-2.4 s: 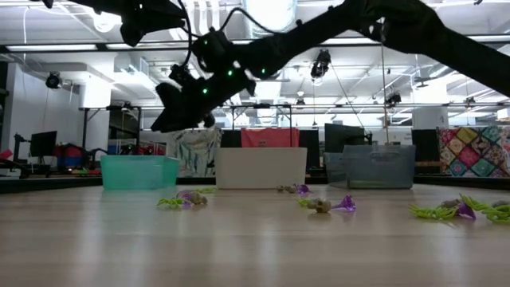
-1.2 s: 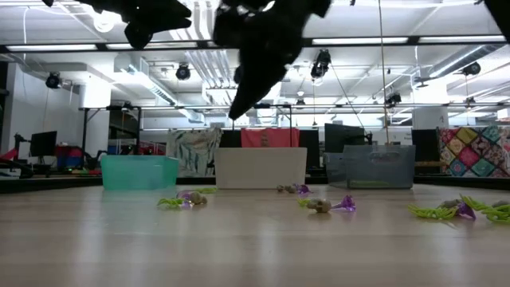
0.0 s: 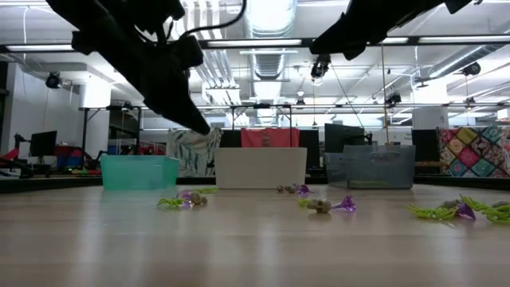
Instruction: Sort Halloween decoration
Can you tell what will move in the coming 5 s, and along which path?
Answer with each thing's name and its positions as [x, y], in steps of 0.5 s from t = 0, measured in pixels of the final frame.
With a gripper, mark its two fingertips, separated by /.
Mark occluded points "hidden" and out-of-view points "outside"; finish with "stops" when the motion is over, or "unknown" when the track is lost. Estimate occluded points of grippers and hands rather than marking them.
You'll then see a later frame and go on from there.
green plastic spider: [202, 191] [202, 191] [202, 191] [202, 189] [201, 187] [207, 158] [210, 152] [227, 129] [244, 116] [252, 114] [261, 117]
green plastic spider: [210, 190] [210, 190] [210, 189] [210, 187] [210, 185] [219, 159] [216, 183] [214, 191] stops
robot's left gripper: [206, 133]/[206, 131] [198, 170]/[199, 176] [193, 186]/[194, 194] [192, 191]/[192, 193] [194, 184]/[194, 184] [207, 146]/[207, 146] [207, 148]/[207, 148] [226, 119]/[226, 119] [245, 105]/[245, 105] [248, 106]/[248, 106] [249, 104]/[249, 103]
robot's right gripper: [313, 48]/[311, 51] [308, 56]/[307, 59] [308, 56]/[306, 58] [308, 56]/[306, 58] [308, 56]/[306, 58] [307, 58]/[306, 60] [276, 83]/[275, 83] [258, 123]/[258, 122] [254, 116]/[254, 116] [252, 111]/[252, 112] [252, 112]/[252, 112]

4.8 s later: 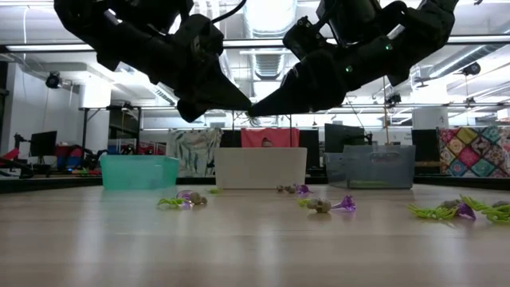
green plastic spider: [253, 115] [273, 120] [285, 124] hidden hidden hidden hidden hidden hidden hidden hidden
robot's left gripper: [248, 106]/[248, 106] [247, 108]/[248, 102] [246, 110]/[248, 102] [247, 109]/[248, 101] [243, 115]/[245, 107] [218, 147]/[220, 146] [213, 152]/[215, 151] [214, 176]/[215, 180] [212, 180]/[214, 187] [213, 189]/[214, 194] [217, 184]/[217, 184]
robot's right gripper: [252, 112]/[252, 112] [260, 121]/[260, 121] [321, 118]/[321, 118] [358, 146]/[358, 146] [345, 146]/[351, 146] [332, 116]/[337, 117] [334, 97]/[337, 98] [335, 104]/[338, 105] [331, 102]/[333, 103] [332, 104]/[334, 105] [327, 101]/[330, 102]

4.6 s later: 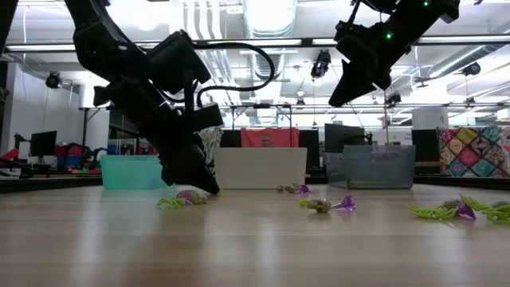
purple gem ring: [303, 190] [303, 190] [303, 190] [303, 190] [303, 190] [303, 190] [303, 190] [298, 179] [292, 165] [268, 114] [245, 65]
robot's left gripper: [213, 190]/[213, 193] [219, 178]/[219, 178] [220, 170]/[220, 170] [236, 134]/[236, 134] [227, 51]/[227, 51] [229, 58]/[229, 58] [229, 57]/[229, 57] [229, 57]/[229, 57] [228, 58]/[228, 58] [222, 49]/[222, 49] [221, 45]/[217, 37]
robot's right gripper: [332, 104]/[334, 105] [324, 100]/[326, 101] [306, 78]/[305, 80] [314, 99]/[315, 101] [324, 140]/[322, 139] [317, 168]/[315, 166] [306, 194]/[304, 190] [304, 190]/[304, 190] [298, 168]/[298, 168] [258, 95]/[258, 95] [250, 69]/[250, 69]

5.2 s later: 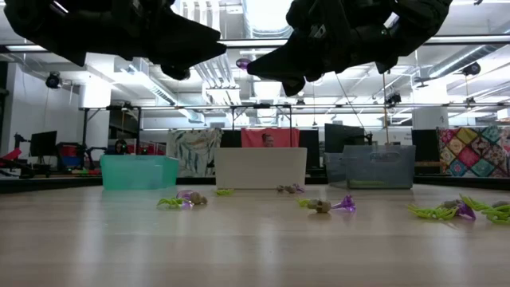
purple gem ring: [245, 65] [245, 65] [246, 65] [246, 65] [242, 70] [222, 86] hidden hidden hidden hidden hidden
robot's left gripper: [224, 49]/[219, 38] [242, 71]/[242, 64] [244, 68]/[244, 67] [244, 68]/[244, 67] [243, 62]/[243, 62] [200, 99]/[200, 99] [146, 139]/[146, 139] [143, 158]/[144, 159] [147, 146]/[151, 148] [195, 116]/[196, 116] [208, 134]/[209, 134]
robot's right gripper: [250, 69]/[250, 69] [251, 69]/[251, 70] [251, 70]/[251, 70] [252, 72]/[252, 73] [259, 83]/[258, 92] [278, 77]/[278, 86] [279, 80]/[280, 89] [280, 81]/[281, 91] [281, 84]/[282, 93] [286, 91]/[287, 101] [297, 104]/[298, 112]

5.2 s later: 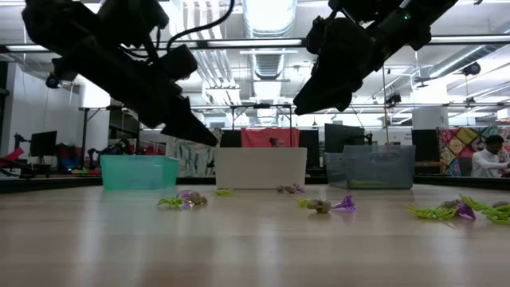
green plastic spider: [223, 192] [223, 192] hidden hidden hidden [247, 191] [247, 191] [248, 191] [251, 191] [255, 186] [256, 184]
robot's left gripper: [214, 141]/[215, 142] [231, 153]/[234, 155] [229, 164]/[232, 168] [221, 178]/[224, 183] [221, 196]/[223, 200] [223, 192]/[223, 192] [237, 178]/[239, 181] [240, 190]/[242, 195] [242, 194]/[242, 194] [247, 181]/[247, 181] [249, 177]/[249, 177]
robot's right gripper: [296, 103]/[297, 112] [296, 104]/[298, 113] [296, 105]/[299, 114] [295, 105]/[298, 114] [295, 105]/[298, 114] [295, 106]/[298, 114] [295, 105]/[298, 113] [295, 105]/[298, 113] [295, 109]/[298, 116] [274, 139]/[276, 140] [261, 178]/[263, 176]

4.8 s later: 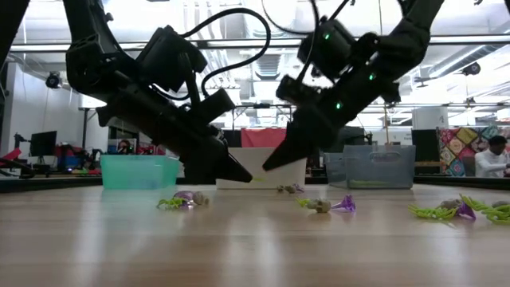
green plastic spider: [258, 179] [253, 191] [253, 192] [254, 192] [255, 191] [256, 191] [256, 191] hidden hidden hidden hidden
small beige skull: [200, 199] [200, 199] [200, 199] [224, 201] [250, 202] [255, 203] stops
purple gem ring: [184, 198] [184, 198] [184, 198] [174, 197] stops
robot's left gripper: [248, 178]/[248, 178] [251, 175]/[251, 175] [252, 174]/[252, 174] [248, 191]/[248, 191] [248, 190]/[248, 190] [251, 183]/[251, 183] [248, 192]/[248, 192] [244, 180]/[244, 180] [226, 140]/[226, 140] [230, 131]/[230, 131] [237, 120]/[237, 120]
robot's right gripper: [266, 168]/[268, 166] [258, 176]/[260, 174] [260, 177]/[262, 175] [264, 181]/[268, 182] [284, 168]/[286, 170] [277, 156]/[282, 160] [263, 159]/[266, 161] [256, 176]/[260, 175] [253, 192]/[259, 190] [249, 198]/[253, 196] [248, 194]/[249, 194]

